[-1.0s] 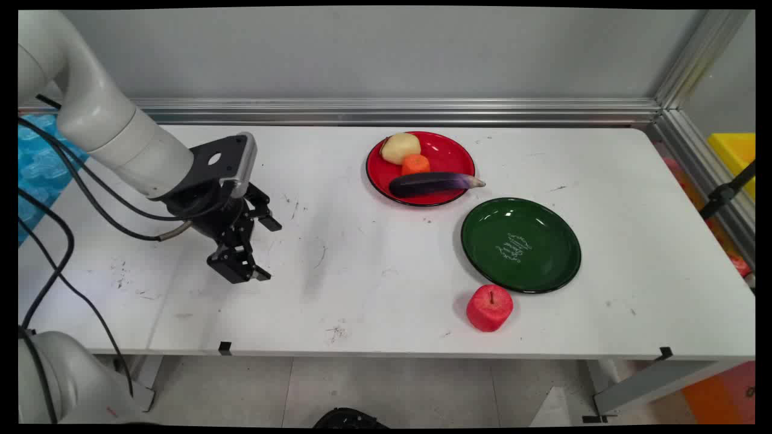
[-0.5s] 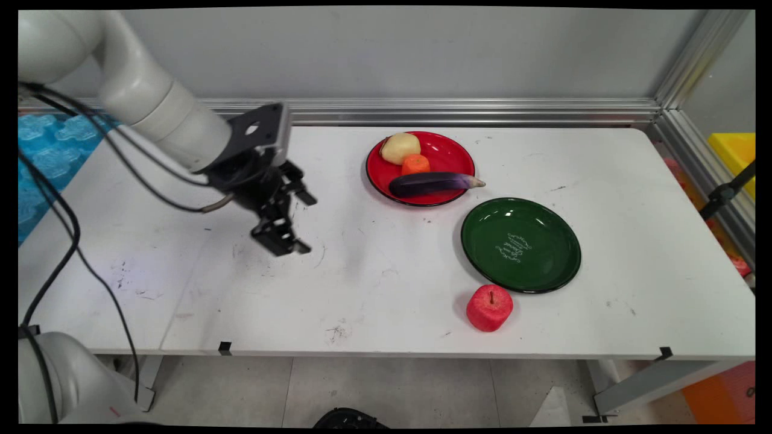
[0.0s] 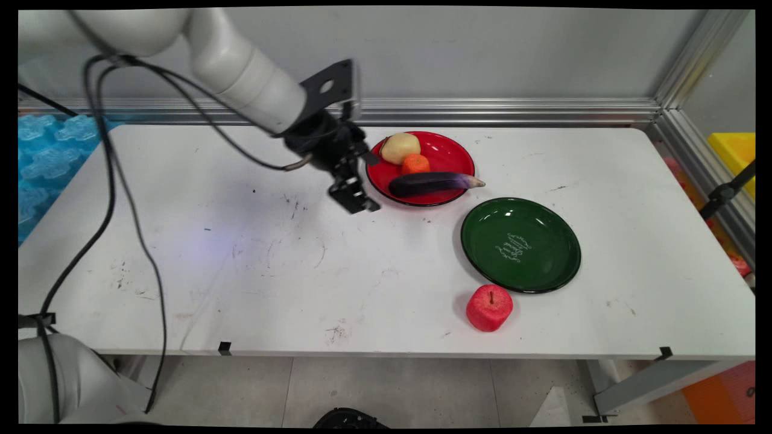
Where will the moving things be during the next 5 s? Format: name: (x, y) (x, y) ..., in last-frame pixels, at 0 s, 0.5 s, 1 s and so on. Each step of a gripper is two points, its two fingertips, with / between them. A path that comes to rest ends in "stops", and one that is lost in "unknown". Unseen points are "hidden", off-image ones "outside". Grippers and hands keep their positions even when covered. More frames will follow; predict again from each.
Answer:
purple eggplant: (433, 183) (433, 183) (433, 183) (433, 183) (434, 183) (437, 181) (442, 175) (434, 189) (413, 214) (397, 236) (388, 249)
black robot gripper: (374, 209)/(374, 160) (410, 183)/(415, 140) (431, 178)/(434, 139) (436, 187)/(438, 149) (437, 192)/(439, 161) (440, 187)/(441, 172) (445, 180)/(445, 166) (438, 196)/(438, 179) (417, 222)/(417, 205) (401, 245)/(402, 228) (394, 264)/(397, 239)

